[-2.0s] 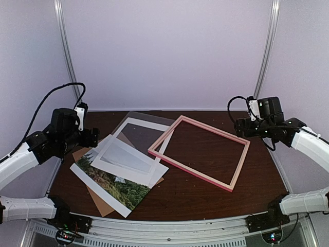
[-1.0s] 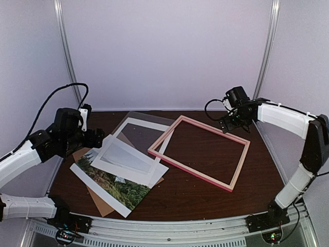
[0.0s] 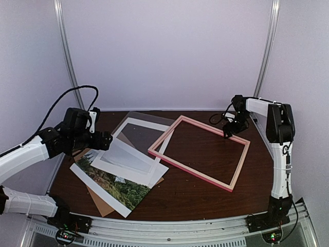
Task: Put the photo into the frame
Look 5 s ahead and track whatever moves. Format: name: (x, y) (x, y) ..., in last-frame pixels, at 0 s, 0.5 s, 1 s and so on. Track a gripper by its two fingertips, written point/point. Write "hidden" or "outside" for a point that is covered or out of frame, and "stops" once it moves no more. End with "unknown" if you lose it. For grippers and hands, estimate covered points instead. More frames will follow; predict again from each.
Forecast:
pink wooden picture frame: (202, 148) (206, 147) (216, 148) stops
robot's left gripper: (93, 135)/(112, 138) (94, 135)/(113, 138) (98, 137)/(116, 138) (99, 128)/(117, 130) (103, 126)/(118, 124) (106, 126)/(119, 123) (113, 130)/(123, 127) (118, 132)/(125, 128) (121, 133)/(126, 128) (122, 129)/(126, 124) (121, 128)/(126, 123)
robot's right gripper: (225, 138)/(236, 133) (240, 148)/(244, 147) (249, 161)/(253, 161) (244, 152)/(256, 150) (183, 134)/(197, 130) (160, 148)/(174, 147) (156, 146)/(169, 148) (157, 144)/(169, 147) (160, 141)/(171, 145) stops

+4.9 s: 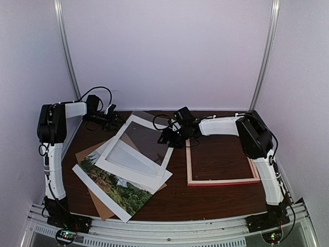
clear plastic sheet: (143, 140) (143, 140) (143, 140) (144, 140) (144, 140) (143, 139) (143, 135) (144, 127) (143, 122) (142, 116) (143, 113)
robot's left gripper: (121, 129)/(126, 122) (120, 129)/(125, 125) (122, 130)/(123, 129) (122, 131)/(124, 130) (125, 132)/(127, 131) (127, 133)/(127, 133) (125, 120)/(125, 120) (130, 104)/(130, 104) (123, 92)/(123, 92) (124, 92)/(124, 92) (126, 92)/(126, 92)
robot's right gripper: (159, 142)/(169, 146) (158, 142)/(167, 146) (158, 143)/(168, 146) (158, 144)/(168, 146) (157, 144)/(167, 146) (157, 143)/(167, 146) (173, 131)/(185, 134) (226, 126)/(239, 128) (240, 140)/(252, 141) (245, 148)/(252, 149) (244, 153)/(247, 153)

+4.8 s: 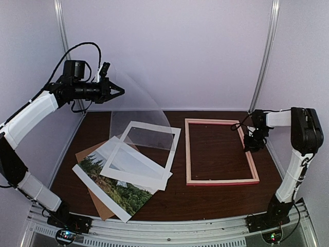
pink wooden picture frame: (217, 150) (208, 153) (201, 155) (197, 156) stops
clear plastic sheet: (142, 113) (145, 114) (156, 117) (177, 125) (207, 141) (205, 155) (200, 157) stops
white mat border: (144, 152) (141, 153) (135, 154) (130, 155) stops
landscape photo: (121, 174) (119, 175) (116, 175) (112, 175) stops
robot's left gripper: (124, 92)/(124, 92) (129, 93)/(129, 93) (132, 93)/(132, 93) (165, 101)/(165, 101) (194, 117)/(194, 117) (184, 145)/(184, 145) (179, 147)/(179, 147) stops
robot's right gripper: (245, 151)/(249, 151) (238, 155)/(242, 155) (228, 158)/(232, 158) (230, 149)/(240, 151) (251, 138)/(260, 142) (248, 142)/(257, 145) (239, 142)/(249, 146) (226, 146)/(241, 149) stops

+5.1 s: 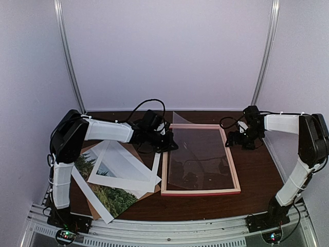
robot's right gripper: (226, 145)/(242, 148) (226, 145)/(242, 148) (227, 145)/(243, 148) (227, 145)/(243, 148) (227, 145)/(243, 148) (227, 146)/(244, 148) (230, 145)/(247, 147) (231, 145)/(249, 147) (232, 145)/(249, 147) (230, 146)/(247, 148) (227, 149)/(241, 152)

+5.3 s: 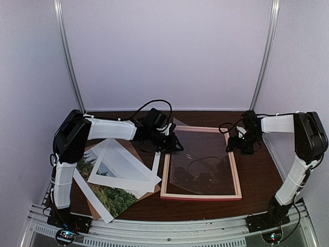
clear plastic sheet: (200, 160) (201, 159) (203, 155) (206, 151) (212, 141) (225, 140) (217, 149) (209, 155) (205, 159) stops
robot's left gripper: (179, 151)/(183, 150) (183, 149)/(183, 149) (185, 148)/(185, 148) (190, 139)/(190, 139) (200, 121)/(200, 121) (207, 118)/(207, 118) (193, 146)/(193, 146) (189, 150)/(189, 150) (186, 151)/(186, 151) (184, 153)/(184, 153) (184, 153)/(184, 153)
robot's right gripper: (226, 151)/(241, 153) (226, 151)/(241, 153) (227, 148)/(242, 150) (231, 141)/(247, 145) (244, 129)/(259, 136) (247, 127)/(262, 135) (243, 131)/(258, 138) (229, 142)/(244, 147) (225, 148)/(239, 152) stops

